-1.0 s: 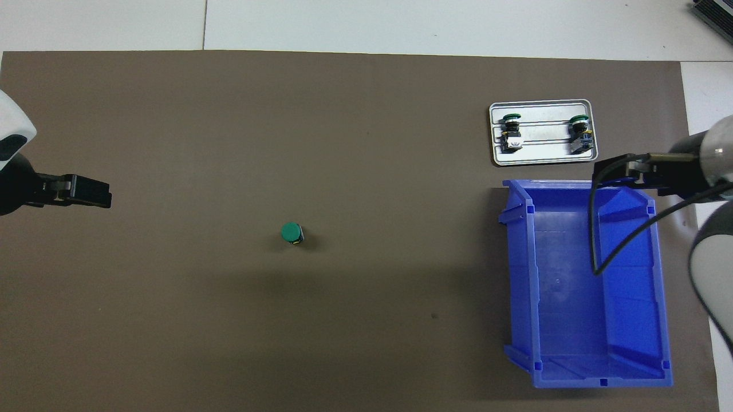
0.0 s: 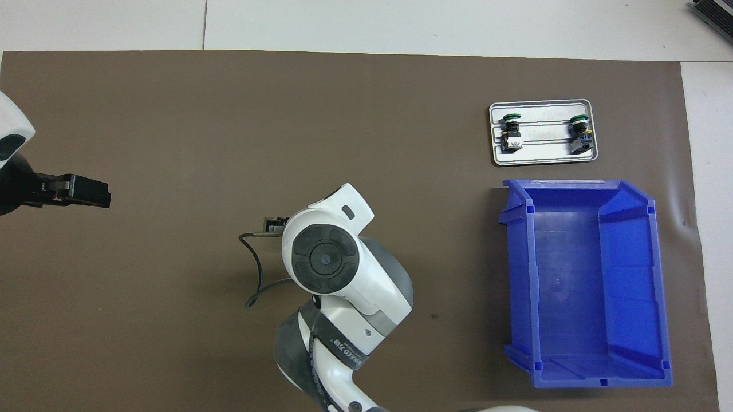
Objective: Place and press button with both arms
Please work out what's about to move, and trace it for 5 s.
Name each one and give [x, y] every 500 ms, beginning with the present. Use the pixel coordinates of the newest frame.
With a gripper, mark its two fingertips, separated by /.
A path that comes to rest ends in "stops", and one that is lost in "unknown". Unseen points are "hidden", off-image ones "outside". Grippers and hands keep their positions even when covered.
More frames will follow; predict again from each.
robot's right gripper: [330, 227]/[284, 223] [316, 228]/[274, 231] [313, 224]/[272, 230] [304, 230]/[281, 233] [305, 222]/[290, 224] [409, 162]/[391, 162] [562, 136]/[543, 136] [586, 185]/[569, 185] [568, 214]/[553, 213] [571, 221]/[556, 220] [578, 220]/[550, 219]

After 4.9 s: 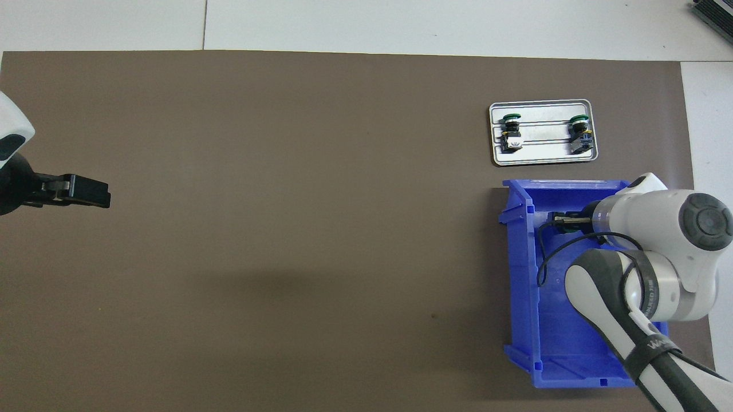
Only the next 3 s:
robot's right gripper: [574, 222]/[552, 221] [615, 204]/[568, 199] [682, 191]/[623, 184] outside/[673, 194] [732, 202]/[667, 198] outside/[667, 194] [725, 197]/[660, 197]

